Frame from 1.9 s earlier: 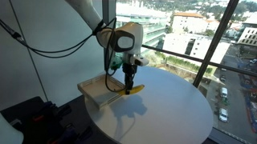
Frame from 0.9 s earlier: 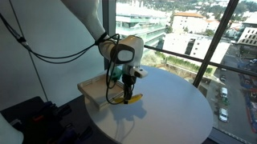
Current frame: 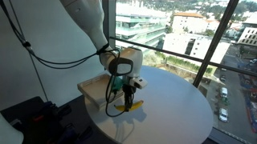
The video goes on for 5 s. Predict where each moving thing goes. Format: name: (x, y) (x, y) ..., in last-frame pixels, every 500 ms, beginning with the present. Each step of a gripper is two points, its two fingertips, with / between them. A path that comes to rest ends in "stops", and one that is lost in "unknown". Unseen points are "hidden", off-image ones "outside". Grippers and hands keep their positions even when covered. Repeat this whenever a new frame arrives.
yellow banana: (129, 107) (128, 110) (127, 113) (128, 121) stops
gripper: (127, 111)/(126, 107) (125, 115)/(125, 110) (124, 116)/(124, 112) (125, 118)/(124, 109) (125, 118)/(124, 107) (126, 115)/(124, 105) (126, 110)/(124, 101) (125, 105)/(123, 96) (125, 101)/(123, 92) (125, 96)/(122, 88) (125, 90)/(121, 82)

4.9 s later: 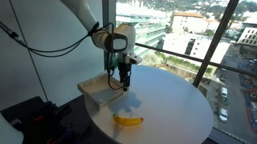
gripper: (125, 91)/(122, 83) (123, 84)/(119, 78) (120, 79)/(116, 73) (119, 75)/(114, 69) (117, 72)/(112, 66) (114, 68)/(109, 63) (111, 64)/(106, 60) (110, 61)/(105, 56) (109, 58)/(103, 53) (105, 56)/(99, 51) (100, 54)/(94, 50)

